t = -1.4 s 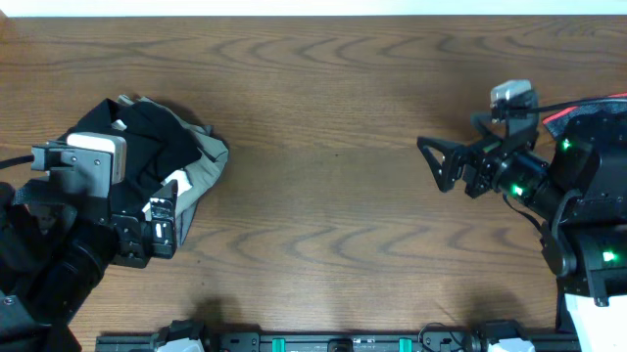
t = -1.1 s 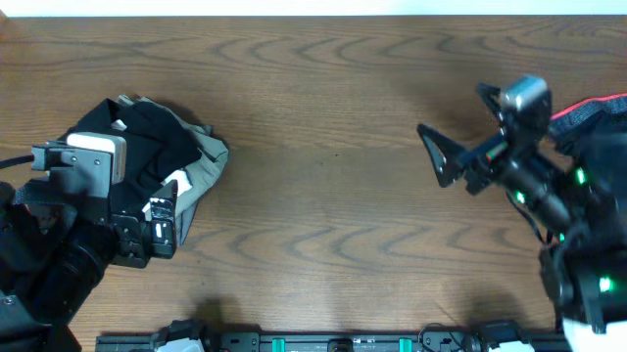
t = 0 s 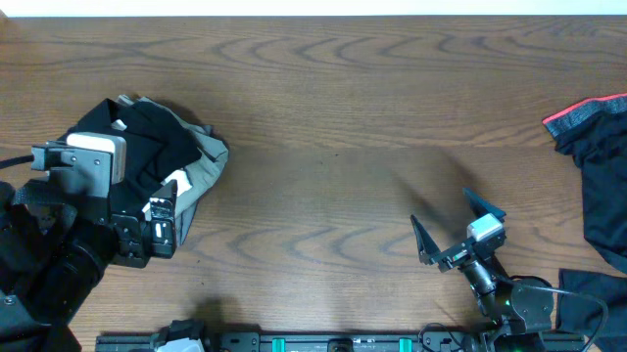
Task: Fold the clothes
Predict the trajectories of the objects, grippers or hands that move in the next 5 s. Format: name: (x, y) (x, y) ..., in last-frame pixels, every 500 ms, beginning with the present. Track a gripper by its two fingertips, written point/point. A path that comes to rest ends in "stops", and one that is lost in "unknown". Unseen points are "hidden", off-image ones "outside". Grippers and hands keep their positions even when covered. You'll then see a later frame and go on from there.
robot's left gripper: (90, 169)/(170, 179) (90, 169)/(170, 179) (79, 173)/(161, 180) (95, 154)/(174, 164) (141, 175)/(207, 181) (158, 191)/(217, 194) (177, 194)/(230, 198) stops

